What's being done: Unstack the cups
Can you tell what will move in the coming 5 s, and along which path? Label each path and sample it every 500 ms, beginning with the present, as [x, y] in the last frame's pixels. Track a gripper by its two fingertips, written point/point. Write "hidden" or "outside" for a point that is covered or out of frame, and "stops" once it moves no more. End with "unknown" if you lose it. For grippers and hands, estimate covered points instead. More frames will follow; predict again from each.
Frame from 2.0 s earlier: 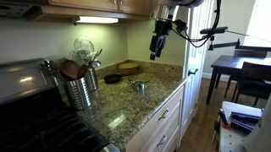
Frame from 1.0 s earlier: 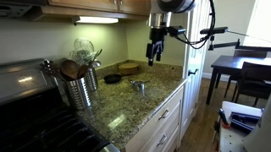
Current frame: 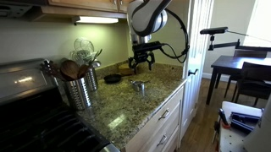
gripper: [149, 70]/[136, 73] [148, 77]/[135, 80] [146, 83]/[133, 86] [143, 87]/[135, 89] [140, 88]/[138, 89] [140, 87]/[139, 88] [143, 86]/[135, 88] [144, 84]/[132, 88] [144, 82]/[132, 84] stops

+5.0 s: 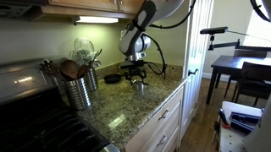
medium steel measuring cup: [139, 85] [139, 84] [139, 84] [139, 84] [137, 83] [134, 83] [131, 83] [129, 88] [130, 96] [130, 98] [130, 98]
small steel measuring cup: [138, 84] [138, 83] [138, 83] [138, 83] [136, 82] [133, 81] [130, 81] [132, 87] [137, 96] [141, 99] [141, 100]
gripper: [143, 83]/[132, 85] [140, 85]/[135, 86] [139, 85]/[135, 86] [138, 84]/[134, 84] [136, 83]/[132, 83] [134, 81]/[129, 81] [131, 81]/[127, 81] [127, 82]/[123, 83] [123, 84]/[122, 84] [125, 85]/[120, 87] [128, 83]/[116, 87]

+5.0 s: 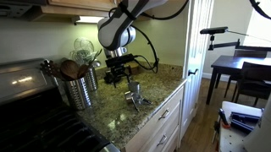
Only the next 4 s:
gripper: [128, 83]/[116, 87] [129, 82]/[116, 87] [129, 84]/[116, 88] [131, 87]/[117, 91] [133, 89]/[119, 94] [134, 91]/[122, 96] [131, 94]/[125, 96] stops

